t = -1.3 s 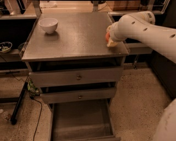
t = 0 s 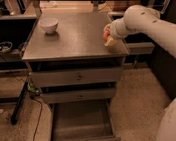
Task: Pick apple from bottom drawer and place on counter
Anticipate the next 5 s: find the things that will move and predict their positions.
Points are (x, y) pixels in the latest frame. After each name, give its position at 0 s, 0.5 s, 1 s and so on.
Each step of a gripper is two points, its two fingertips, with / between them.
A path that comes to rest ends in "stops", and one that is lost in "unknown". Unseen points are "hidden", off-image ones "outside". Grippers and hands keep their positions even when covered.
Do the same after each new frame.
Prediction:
red apple: (109, 36) (109, 36) (109, 35) (109, 34) (108, 34) (106, 35) (105, 36) (104, 37) (103, 38) (100, 40) (98, 42)
robot gripper: (104, 30)/(105, 45) (104, 30)/(105, 45) (103, 29)/(105, 44) (102, 29)/(105, 44) (101, 29)/(106, 44) (99, 31)/(104, 44) (97, 32)/(103, 45) (97, 33)/(103, 46) (95, 34)/(101, 47) (92, 36)/(98, 48) (89, 38)/(96, 50)

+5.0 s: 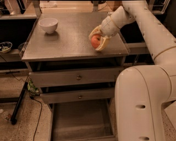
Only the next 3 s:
red apple: (98, 42) (97, 43) (95, 44) (92, 45) (91, 45) stops
robot gripper: (89, 38)/(96, 50) (89, 40)/(96, 51) (86, 41)/(94, 52) (84, 42)/(91, 53) (83, 42)/(90, 52) stops

